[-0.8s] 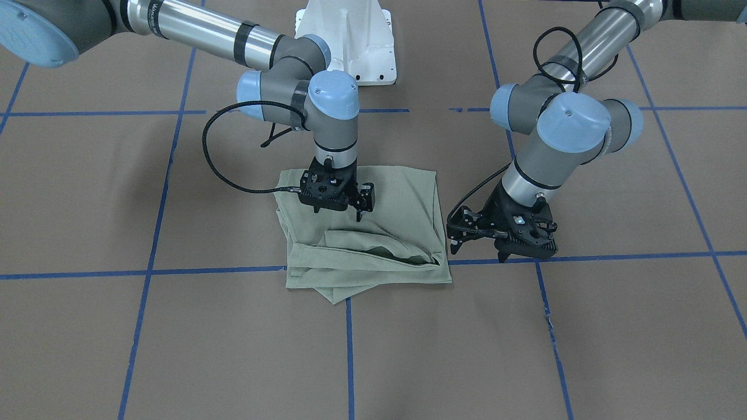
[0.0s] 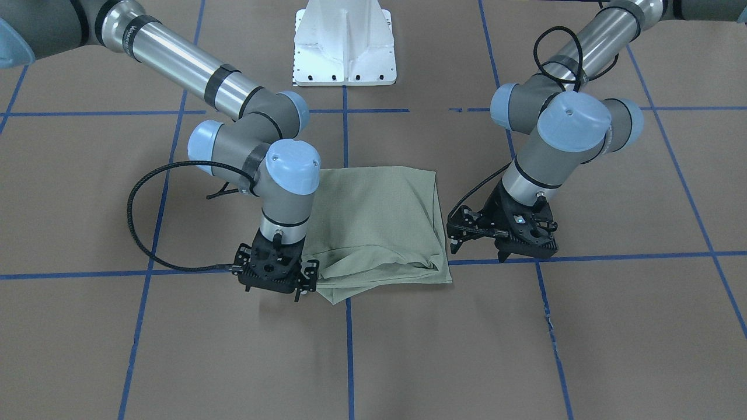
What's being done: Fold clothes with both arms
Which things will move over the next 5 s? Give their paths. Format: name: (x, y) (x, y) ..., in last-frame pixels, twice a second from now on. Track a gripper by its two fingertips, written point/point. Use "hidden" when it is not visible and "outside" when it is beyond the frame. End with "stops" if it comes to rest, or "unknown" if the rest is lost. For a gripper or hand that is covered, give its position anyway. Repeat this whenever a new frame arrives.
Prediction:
robot's left gripper: (497, 259)/(454, 251) (497, 259)/(453, 250) (496, 258)/(453, 250) (496, 258)/(453, 250) (496, 258)/(453, 250) (496, 258)/(453, 250) (494, 257)/(451, 250) (461, 265)/(422, 268) (439, 273)/(414, 277) (434, 270)/(410, 273) (423, 273)/(422, 273)
robot's right gripper: (295, 298)/(251, 289) (299, 315)/(251, 304) (337, 286)/(297, 270) (333, 281)/(307, 268) (320, 279)/(318, 278) (297, 298)/(296, 298) (300, 306)/(287, 300) (303, 317)/(257, 303) (297, 320)/(248, 306) stops

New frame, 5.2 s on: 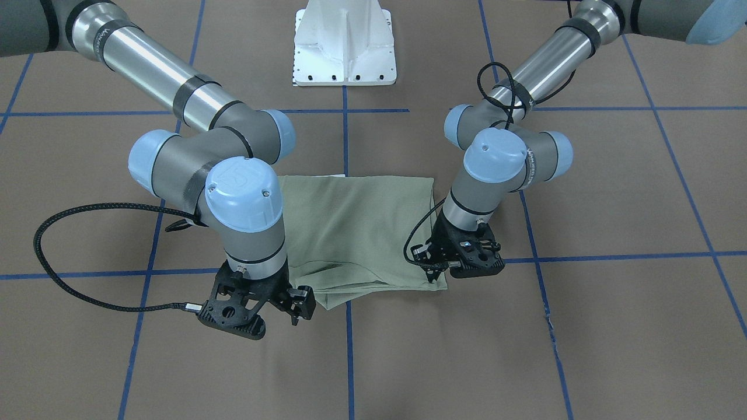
olive green shirt: (357, 238) (362, 241) (367, 245) stops
robot's left gripper: (431, 278)/(430, 278) (454, 289)/(453, 289) (470, 291)/(450, 292) (560, 307)/(513, 300) (731, 308)/(669, 290) outside outside outside stops
robot's right gripper: (294, 320)/(246, 306) (293, 320)/(245, 306) (287, 320)/(239, 308) (220, 331)/(167, 326) (1, 330)/outside outside outside outside stops

